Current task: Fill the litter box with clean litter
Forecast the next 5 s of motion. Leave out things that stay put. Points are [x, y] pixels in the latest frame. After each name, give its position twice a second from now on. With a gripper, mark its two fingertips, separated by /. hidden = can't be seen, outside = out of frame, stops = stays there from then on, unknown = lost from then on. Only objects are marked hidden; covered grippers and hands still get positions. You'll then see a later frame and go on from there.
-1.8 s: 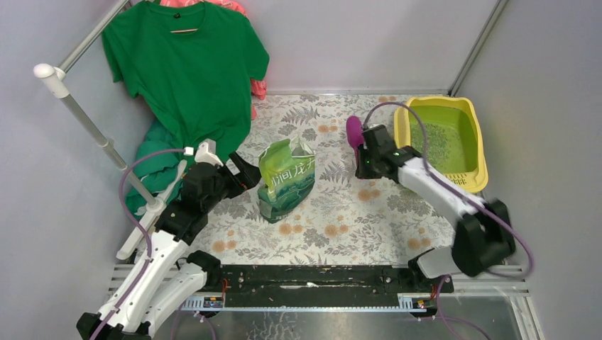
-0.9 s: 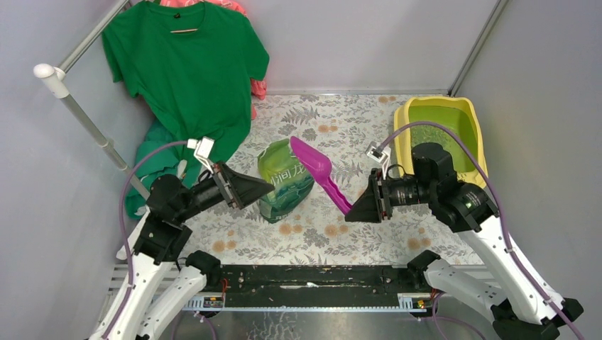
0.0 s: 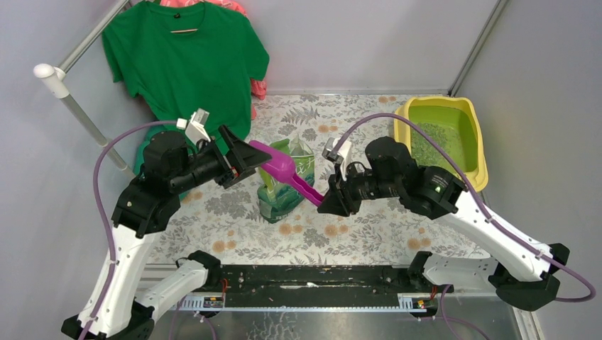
magenta plastic scoop: [285, 172] [283, 179] [287, 157] [290, 135] [290, 138] [290, 148] [290, 154] [292, 146] [320, 128] [336, 102] [338, 83]
robot's left gripper: [256, 170]/[271, 157] [274, 169]/[275, 167] [275, 160]/[275, 160] [266, 105]/[266, 105] [275, 129]/[275, 129] [272, 129]/[272, 129] [274, 138]/[274, 137] [261, 133]/[257, 103] [220, 139]/[232, 124] [215, 159]/[231, 146] [212, 142]/[229, 135]
robot's right gripper: [319, 208]/[321, 202] [317, 213]/[319, 207] [323, 207]/[329, 195] [325, 175]/[348, 152] [303, 172]/[320, 147] [305, 179]/[322, 155] [303, 172]/[308, 164] [311, 165]/[316, 158] [339, 141]/[346, 135] [345, 106]/[351, 106] [366, 92]/[367, 95]

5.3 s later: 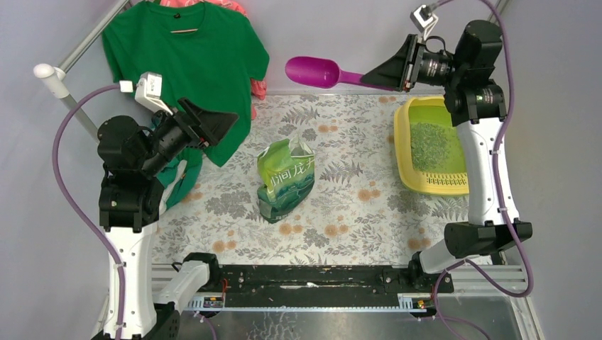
magenta plastic scoop: [329, 74] [331, 75] [342, 119] [339, 155] [329, 166] [327, 166] [328, 172] [315, 166] [296, 157] [290, 157] [287, 158]
robot's left gripper: [219, 116]/[235, 114] [234, 95]/[248, 102] [261, 122]/[277, 129] [268, 143]/[286, 153] [281, 155]/[293, 169] [301, 166]/[307, 175] [310, 169]/[311, 170] [296, 171]/[296, 171] [275, 167]/[276, 167] [267, 165]/[268, 165] [265, 165]/[266, 165]
robot's right gripper: [361, 80]/[361, 81] [353, 78]/[356, 79] [360, 127]/[365, 127] [364, 164]/[367, 163] [361, 171]/[362, 170] [357, 169]/[358, 168] [356, 175]/[356, 173] [352, 167]/[356, 164] [354, 115]/[355, 100] [349, 48]/[348, 28] [331, 76]/[338, 80]

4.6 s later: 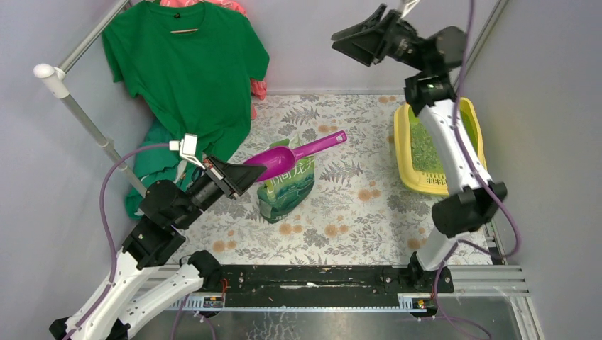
magenta plastic scoop: [289, 158] [287, 158] [287, 155] [300, 151] [306, 152] [311, 154] [316, 152] [321, 147] [324, 135] [318, 135] [316, 138]
robot's left gripper: [266, 166]/[267, 166] [265, 166]/[266, 166] [268, 165]/[269, 165] [280, 163]/[281, 162] [288, 163]/[289, 162] [293, 162]/[294, 161] [293, 165]/[298, 163] [267, 155]/[278, 151] [252, 171]/[269, 167] [255, 171]/[274, 169] [276, 166]/[277, 166]
robot's right gripper: [333, 44]/[332, 35] [346, 93]/[353, 97] [354, 125]/[360, 126] [343, 131]/[343, 133] [341, 137]/[341, 139] [338, 142]/[339, 143] [338, 145]/[338, 146] [345, 134]/[347, 134] [343, 117]/[349, 118] [324, 123]/[330, 122] [320, 124]/[327, 122]

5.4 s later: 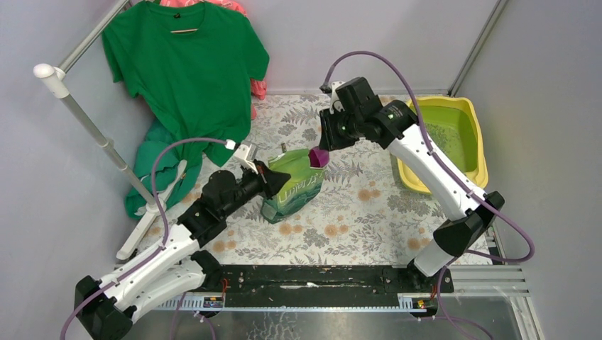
magenta plastic scoop: [320, 153] [324, 175] hidden hidden [317, 180] [319, 176] [316, 173] [314, 169] [312, 165] stops
robot's left gripper: [290, 174]/[291, 174] [301, 186]/[301, 187] [293, 180]/[293, 180] [285, 176]/[285, 176] [282, 173]/[283, 173] [274, 157]/[278, 158] [260, 171]/[276, 175] [263, 181]/[278, 185] [265, 187]/[278, 192] [273, 186]/[287, 191] [278, 180]/[278, 180]
robot's right gripper: [322, 147]/[329, 145] [326, 171]/[332, 170] [309, 166]/[315, 165] [320, 176]/[324, 177] [330, 174]/[333, 176] [334, 165]/[334, 168] [331, 163]/[332, 166] [329, 159]/[330, 162] [328, 155]/[328, 159] stops

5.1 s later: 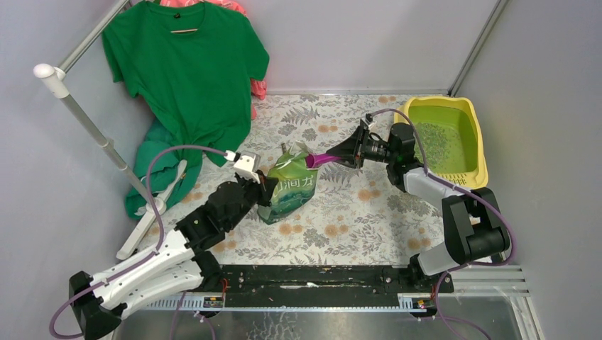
magenta plastic scoop: [311, 162] [312, 149] [312, 146] [310, 144] [320, 145] [334, 147] [344, 149] [356, 138] [390, 121] [431, 117] [449, 121]
green litter bag: [288, 185] [284, 176] [283, 170] [283, 169] [286, 171] [292, 173] stops
robot's left gripper: [277, 178]/[277, 178] [268, 164]/[268, 164] [266, 152]/[266, 152] [263, 155]/[263, 155] [275, 160]/[275, 160] [278, 162]/[278, 162] [276, 162]/[276, 162] [276, 161]/[276, 161] [276, 161]/[276, 161] [276, 160]/[276, 160] [283, 157]/[283, 157]
robot's right gripper: [327, 153]/[327, 156] [325, 144]/[326, 148] [324, 141]/[325, 145] [324, 138]/[324, 142] [338, 136]/[338, 141] [354, 143]/[353, 148] [366, 149]/[364, 154] [377, 141]/[374, 145] [413, 119]/[410, 124] [462, 126]/[456, 130] [470, 126]/[466, 131]

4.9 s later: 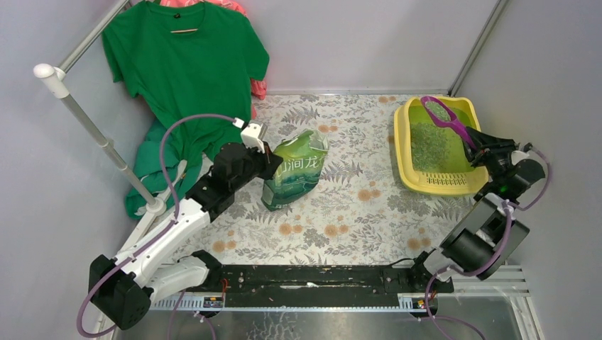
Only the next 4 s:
magenta plastic scoop: [447, 119] [457, 128] [454, 131] [445, 131] [396, 124] [350, 129] [342, 128] [337, 146] hidden
green litter bag: [294, 170] [296, 168] [293, 166] [292, 163] [297, 157] [300, 158] [301, 160] [306, 167] [309, 171]
robot's left gripper: [282, 157]/[282, 157] [286, 156]/[286, 156] [283, 158]/[283, 158] [272, 146]/[272, 146] [286, 137]/[286, 137] [284, 147]/[284, 147] [286, 148]/[286, 148] [300, 161]/[300, 161] [305, 169]/[305, 169]
robot's right gripper: [468, 128]/[464, 132] [475, 132]/[474, 138] [453, 122]/[457, 128] [454, 123]/[460, 127] [396, 116]/[402, 119] [364, 123]/[370, 124] [352, 120]/[358, 121] [340, 134]/[347, 133] [329, 155]/[336, 155]

